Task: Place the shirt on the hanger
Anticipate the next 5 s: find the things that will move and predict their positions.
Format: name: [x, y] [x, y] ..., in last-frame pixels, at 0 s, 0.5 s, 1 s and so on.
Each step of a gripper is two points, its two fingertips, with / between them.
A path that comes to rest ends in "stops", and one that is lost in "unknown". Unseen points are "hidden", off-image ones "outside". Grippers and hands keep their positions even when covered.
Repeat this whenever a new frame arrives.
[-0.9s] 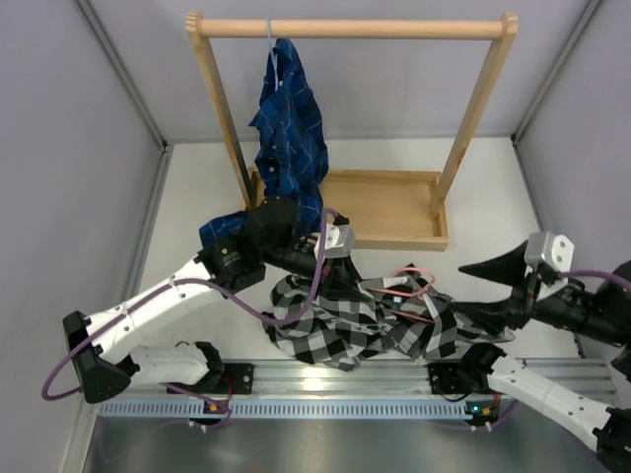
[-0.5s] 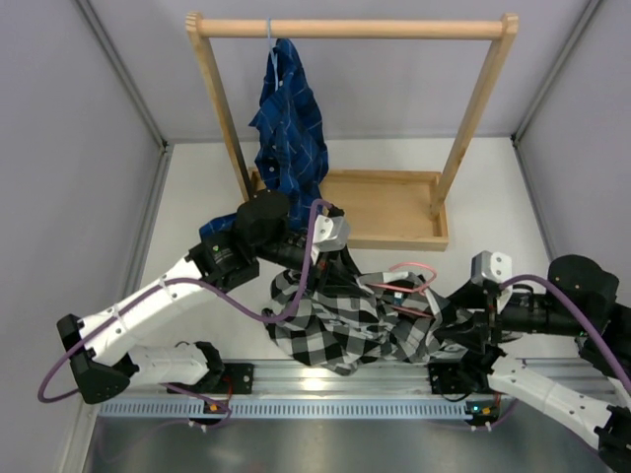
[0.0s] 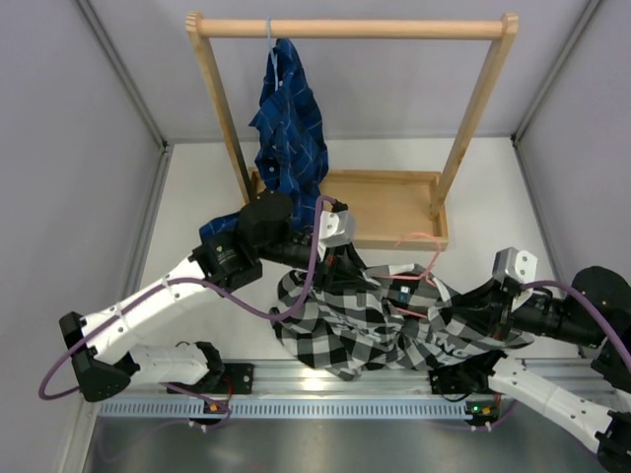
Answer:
black and white checkered shirt: [385, 321] [419, 284] [441, 191] [418, 183] [403, 178] [395, 175] stops
pink hanger: [413, 286] [467, 241] [485, 121] [439, 130] [418, 106] [408, 85] stops
robot's left gripper: [377, 282]/[377, 284] [346, 205]/[368, 240] [285, 218]/[316, 240] [256, 247]/[286, 270] [211, 240]/[249, 244] [162, 246]/[196, 228] [161, 245]/[195, 228] [162, 248]/[198, 233] [176, 255]/[213, 247] stops
robot's right gripper: [442, 303]/[442, 302] [494, 262]/[495, 261] [499, 147]/[500, 146] [449, 166]/[450, 165] [395, 172]/[396, 172] [412, 108]/[413, 108] [390, 127]/[416, 128] [444, 177]/[489, 175] [472, 240]/[518, 241] [474, 243]/[521, 244] [477, 242]/[523, 244]

